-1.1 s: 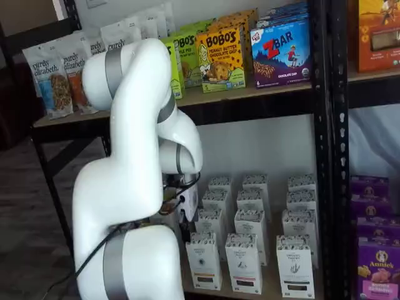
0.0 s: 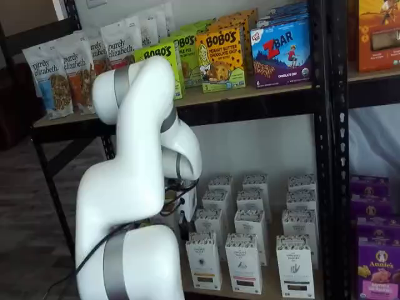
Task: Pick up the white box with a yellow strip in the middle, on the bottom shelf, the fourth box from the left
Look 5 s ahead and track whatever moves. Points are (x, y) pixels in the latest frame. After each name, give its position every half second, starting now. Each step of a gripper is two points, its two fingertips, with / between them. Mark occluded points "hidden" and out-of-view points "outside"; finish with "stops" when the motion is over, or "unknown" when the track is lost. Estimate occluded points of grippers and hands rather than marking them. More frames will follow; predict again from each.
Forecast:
gripper: (185, 233)/(192, 216) (191, 237)/(197, 220) (195, 240)/(200, 222) (198, 239)/(204, 221) (201, 238)/(206, 221) (199, 241)/(205, 224) (198, 247)/(203, 230) (198, 251)/(204, 233) (199, 252)/(204, 238) (198, 253)/(202, 238) (197, 251)/(201, 241)

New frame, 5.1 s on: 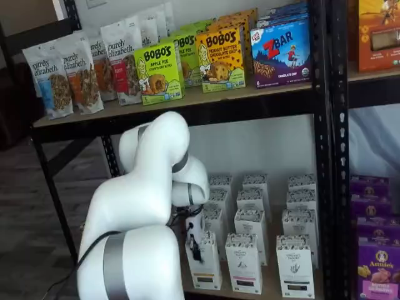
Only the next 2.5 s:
white box with yellow strip: (204, 261) (203, 263) (202, 265) (199, 269) (197, 269) (196, 267)
gripper: (197, 251)/(201, 241) (197, 251)/(200, 241) (195, 254)/(199, 243) (193, 259)/(197, 248) (190, 259)/(194, 247) (189, 256)/(194, 243)

